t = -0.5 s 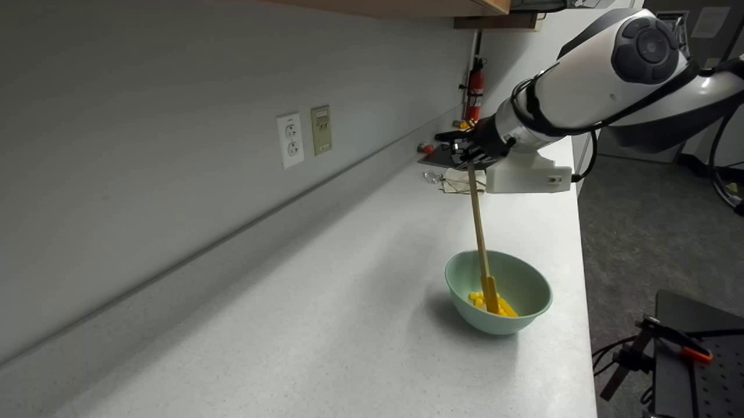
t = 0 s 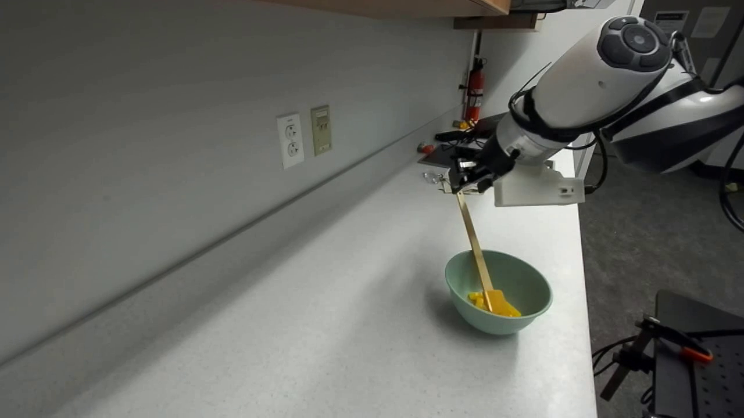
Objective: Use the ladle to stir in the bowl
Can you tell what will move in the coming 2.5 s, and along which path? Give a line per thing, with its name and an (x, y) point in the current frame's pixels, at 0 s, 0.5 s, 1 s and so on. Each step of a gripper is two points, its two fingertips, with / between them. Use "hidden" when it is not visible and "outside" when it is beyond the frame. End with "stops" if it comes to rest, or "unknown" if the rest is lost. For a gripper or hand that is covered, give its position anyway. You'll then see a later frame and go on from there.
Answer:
gripper: (478, 191)/(454, 192) (507, 230)/(468, 236) (504, 217)/(467, 228) (504, 210)/(472, 228) (496, 200)/(469, 221) (490, 198)/(466, 220)

